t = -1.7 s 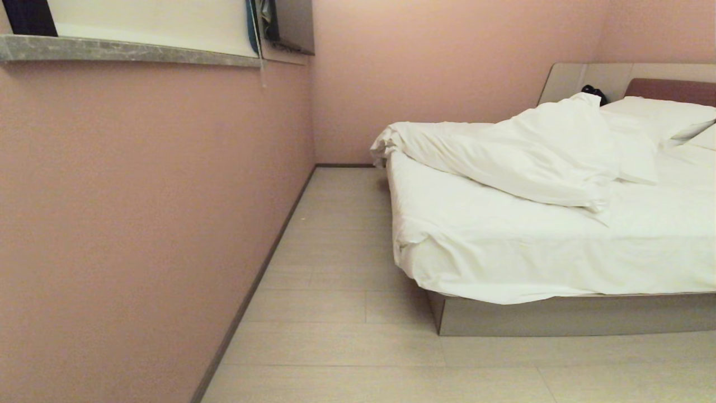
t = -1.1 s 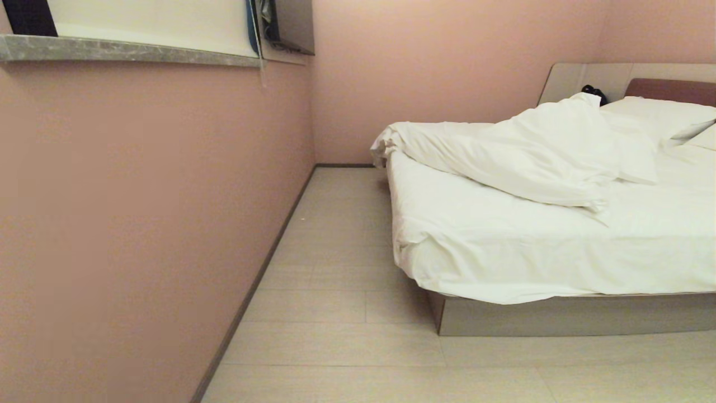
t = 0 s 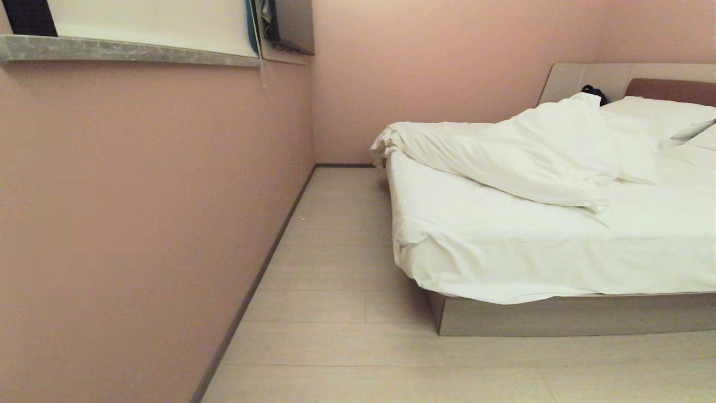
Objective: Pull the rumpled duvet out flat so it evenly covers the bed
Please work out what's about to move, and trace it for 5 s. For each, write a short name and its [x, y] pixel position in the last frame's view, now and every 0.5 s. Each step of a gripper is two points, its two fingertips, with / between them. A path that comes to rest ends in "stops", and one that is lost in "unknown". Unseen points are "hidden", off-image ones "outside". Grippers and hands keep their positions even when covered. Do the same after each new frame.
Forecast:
white duvet: [537, 152] [545, 156] [554, 160] [570, 169] [587, 179] [600, 187] [601, 188] [601, 188] [599, 188] [587, 188] [562, 189]

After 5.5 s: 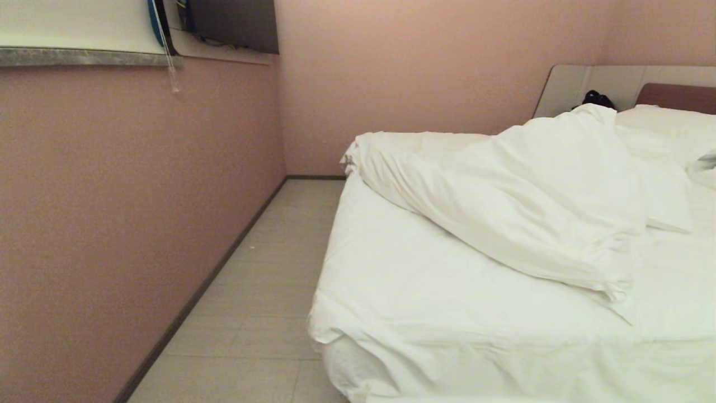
white duvet: [538, 188] [507, 188] [476, 188] [445, 188] [415, 188] [389, 188] [362, 188] [339, 188] [331, 188] [322, 188] [317, 188]

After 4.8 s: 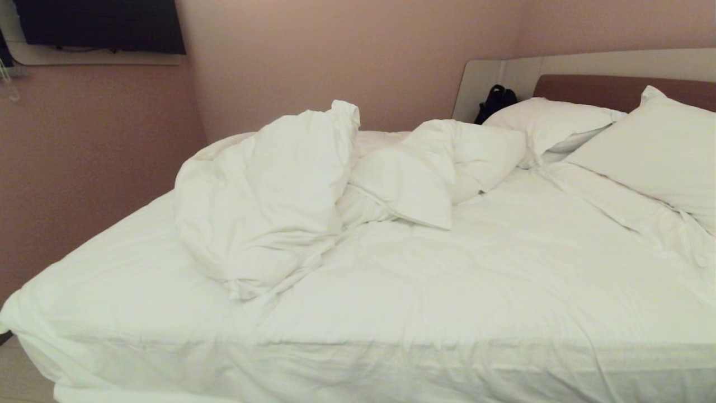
robot's left gripper: outside outside [98, 361]/[100, 361] [196, 291]/[197, 291] [233, 279]/[234, 279] [226, 277]/[247, 278] [222, 276]/[260, 278] [241, 277]/[283, 283] [252, 284]/[294, 293] [240, 275]/[283, 282] [244, 267]/[258, 269]

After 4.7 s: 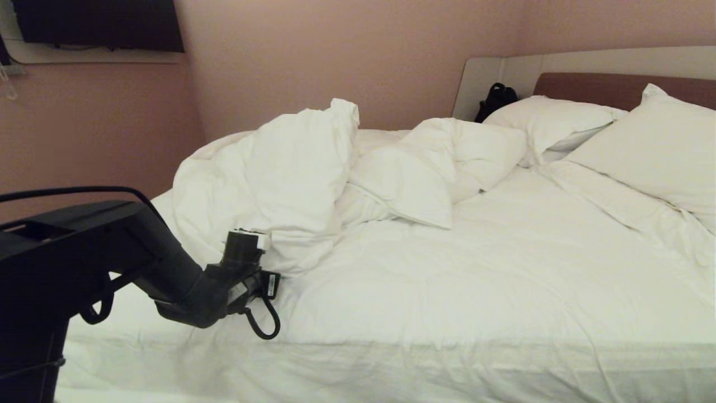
white duvet: [317, 187] [321, 182] [324, 177] [291, 176] [247, 176] [216, 206] [210, 213] [208, 218] [207, 222] [206, 229] [206, 233]
robot's left gripper: [238, 272]/[269, 276] [245, 257]/[248, 257] [209, 215]/[211, 215] [83, 162]/[87, 161] outside outside outside outside outside outside outside

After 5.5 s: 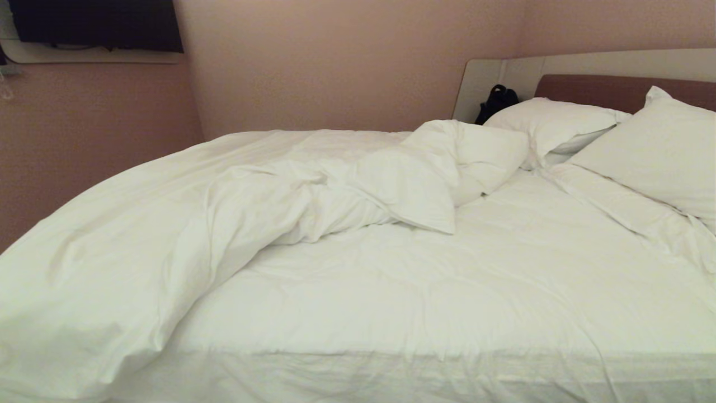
robot's left gripper: outside outside/[6, 200] [40, 175]/[41, 174] [72, 211]/[74, 210] [148, 215]/[149, 214] [189, 195]/[197, 190] [181, 199]/[209, 186] [178, 208]/[213, 193] [189, 220]/[225, 205] [200, 220]/[224, 208] [214, 202]/[216, 201]

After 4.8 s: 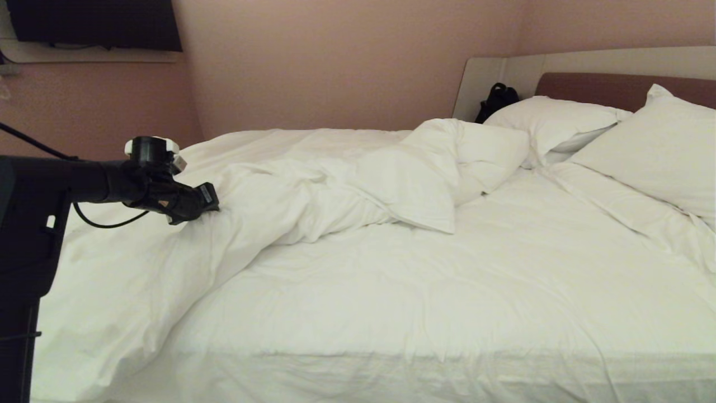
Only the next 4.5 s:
white duvet: [206, 238] [206, 236] [207, 235] [213, 238] [225, 244] [233, 250] [235, 256] stops
robot's left gripper: [210, 210]/[215, 207] [214, 194]/[216, 193] [229, 198]/[231, 197] [234, 237]/[236, 236] [198, 326]/[200, 326] outside outside outside outside [57, 299]/[110, 275]

